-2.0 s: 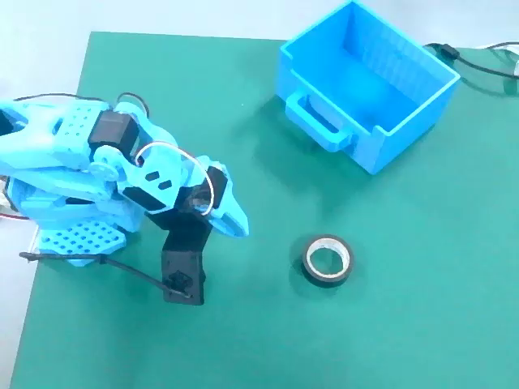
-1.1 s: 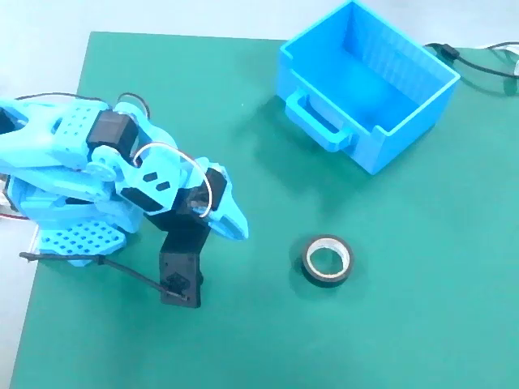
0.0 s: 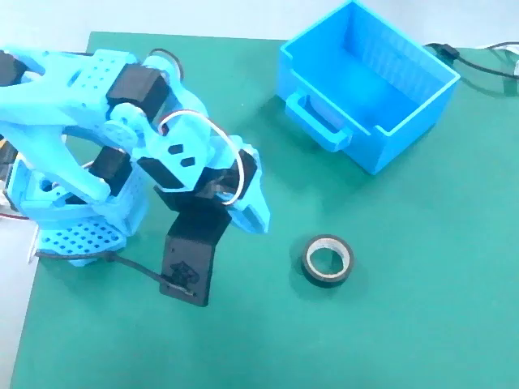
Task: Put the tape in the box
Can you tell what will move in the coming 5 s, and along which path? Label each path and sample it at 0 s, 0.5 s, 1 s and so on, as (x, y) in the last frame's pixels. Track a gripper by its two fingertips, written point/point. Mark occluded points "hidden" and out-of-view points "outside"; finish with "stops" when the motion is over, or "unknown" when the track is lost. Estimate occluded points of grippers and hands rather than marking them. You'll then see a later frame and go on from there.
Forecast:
black tape roll: (327, 260) (327, 260) (327, 260) (327, 260) (327, 260) (327, 260) (320, 260) (327, 259) (354, 226) (400, 110) (395, 31)
gripper: (262, 231)/(265, 231) (266, 246)/(285, 249) (266, 250)/(308, 256) (274, 256)/(317, 261) (282, 259)/(322, 263) (287, 264)/(327, 268) (292, 263)/(295, 264) (294, 263)/(296, 263) (339, 239)/(342, 239) (378, 120)/(380, 119) (380, 40)/(381, 39)

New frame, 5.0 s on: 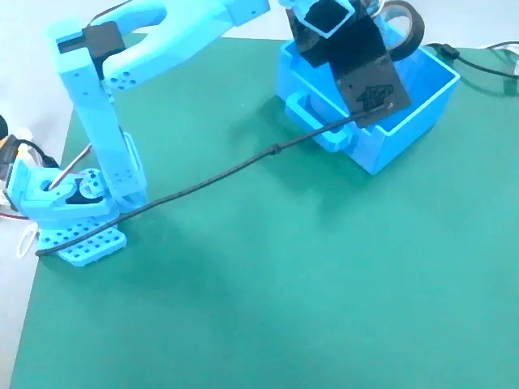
black tape roll: (395, 31) (393, 52) (385, 59) (379, 63) (377, 66) (372, 92) stops
gripper: (380, 40)/(381, 39) (381, 61)/(382, 60) (371, 68)/(373, 67) (367, 72)/(369, 71) (364, 68)/(370, 63) (367, 71)/(395, 54) (371, 74)/(399, 56) (379, 64)/(412, 43) (334, 116)/(370, 100) (283, 185)/(311, 175) (259, 214)/(278, 208)

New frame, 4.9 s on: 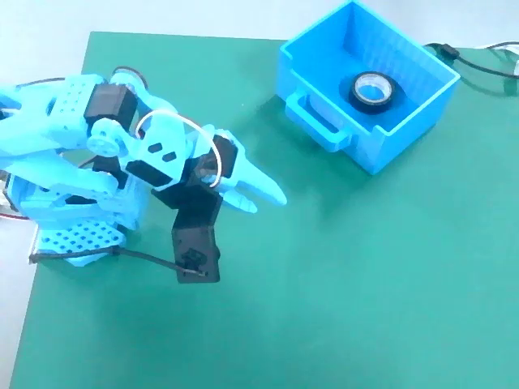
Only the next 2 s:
gripper: (264, 208)/(284, 202) (244, 228)/(246, 228) (240, 234)/(241, 234) stops

